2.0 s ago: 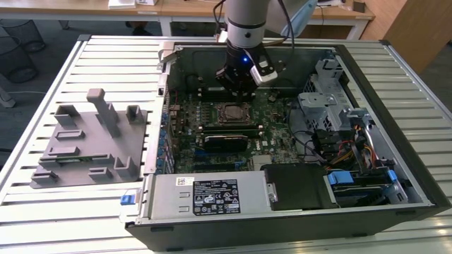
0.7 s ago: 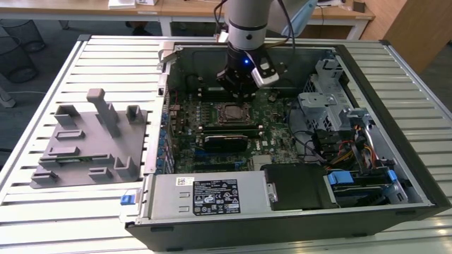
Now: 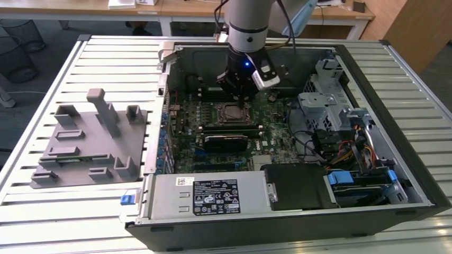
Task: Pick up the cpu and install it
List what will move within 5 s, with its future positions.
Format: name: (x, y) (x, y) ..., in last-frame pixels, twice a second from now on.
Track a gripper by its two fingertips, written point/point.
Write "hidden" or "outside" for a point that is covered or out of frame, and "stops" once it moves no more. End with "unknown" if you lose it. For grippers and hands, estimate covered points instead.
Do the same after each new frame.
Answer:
gripper: (240, 109)/(240, 109) (240, 111)/(240, 111) (241, 109)/(240, 109) (241, 103)/(241, 103) (242, 105)/(241, 105) (243, 110)/(242, 110) (243, 114)/(243, 114) (243, 116)/(243, 116) (243, 119)/(242, 119) (240, 121)/(239, 121) (235, 122)/(234, 122)

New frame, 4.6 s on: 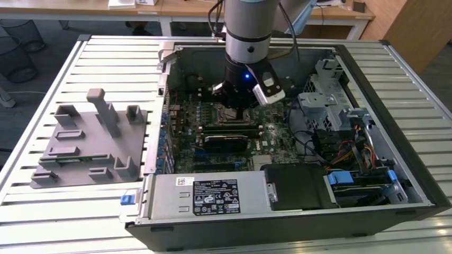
gripper: (238, 121)/(238, 121) (234, 122)/(234, 122) (233, 124)/(233, 124) (230, 127)/(230, 127) (230, 127)/(229, 127) (228, 127)/(228, 127) (227, 128)/(226, 129) (226, 129)/(226, 129) (224, 130)/(224, 130) (222, 129)/(222, 129) (220, 130)/(219, 130)

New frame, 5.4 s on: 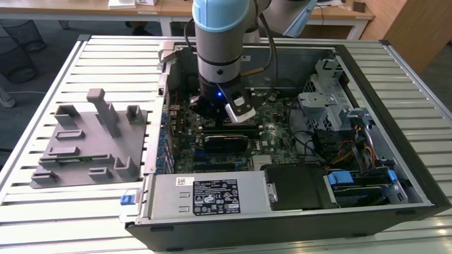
gripper: (219, 130)/(218, 130) (218, 129)/(218, 129) (218, 129)/(218, 129) (218, 127)/(218, 127) (218, 126)/(218, 126) (218, 126)/(218, 126) (218, 125)/(218, 125) (218, 121)/(218, 121) (220, 119)/(219, 119) (224, 119)/(224, 119) (227, 118)/(227, 118)

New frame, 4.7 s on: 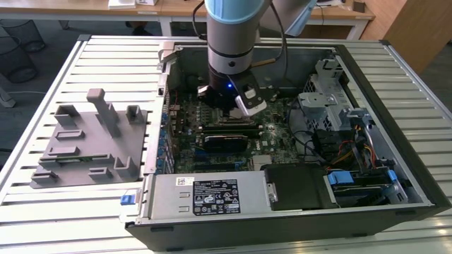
gripper: (226, 119)/(226, 119) (228, 117)/(227, 117) (229, 114)/(229, 114) (230, 115)/(230, 115) (231, 118)/(231, 118) (229, 121)/(229, 121) (227, 123)/(227, 123) (226, 122)/(226, 122) (226, 125)/(226, 125) (222, 126)/(222, 126) (220, 127)/(219, 127)

